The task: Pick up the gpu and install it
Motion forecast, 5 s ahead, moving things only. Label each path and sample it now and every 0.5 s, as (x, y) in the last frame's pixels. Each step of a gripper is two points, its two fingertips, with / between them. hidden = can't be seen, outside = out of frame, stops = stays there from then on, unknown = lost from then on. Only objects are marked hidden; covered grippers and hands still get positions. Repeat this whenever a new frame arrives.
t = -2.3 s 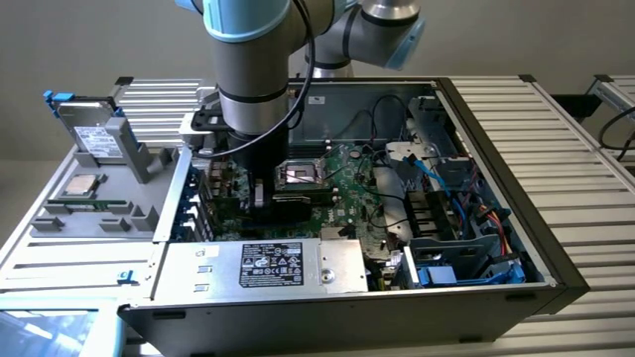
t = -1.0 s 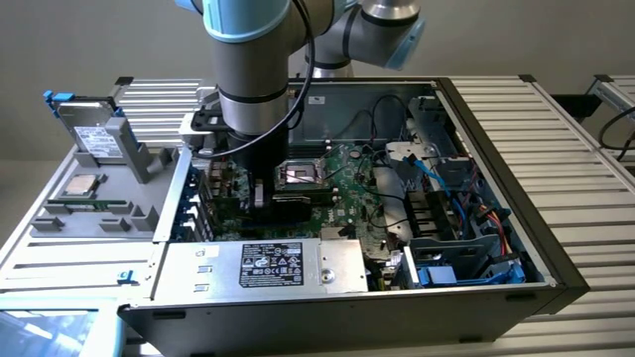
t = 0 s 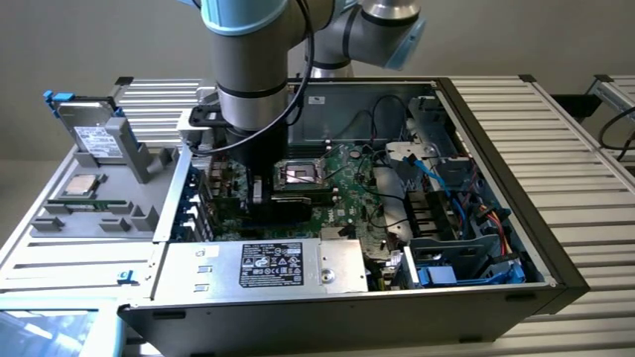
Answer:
gripper: (267, 202)/(266, 218) (266, 193)/(265, 209) (264, 183)/(263, 200) (264, 182)/(263, 198) (264, 182)/(263, 198) (264, 185)/(263, 196) (264, 190)/(264, 191) (261, 190)/(261, 191) (261, 191)/(261, 192) (259, 193)/(259, 194) (257, 196)/(257, 196)

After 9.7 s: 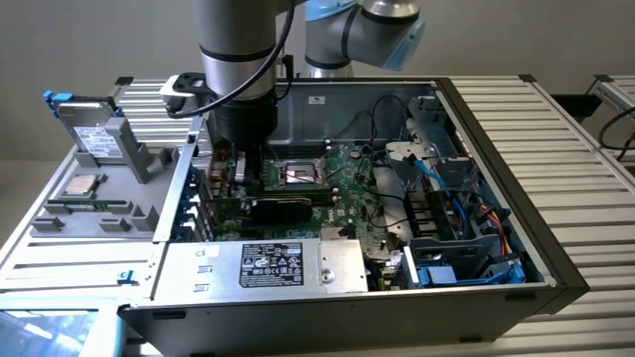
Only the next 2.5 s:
gripper: (257, 192)/(257, 193) (270, 188)/(270, 189) (274, 191)/(274, 192) stops

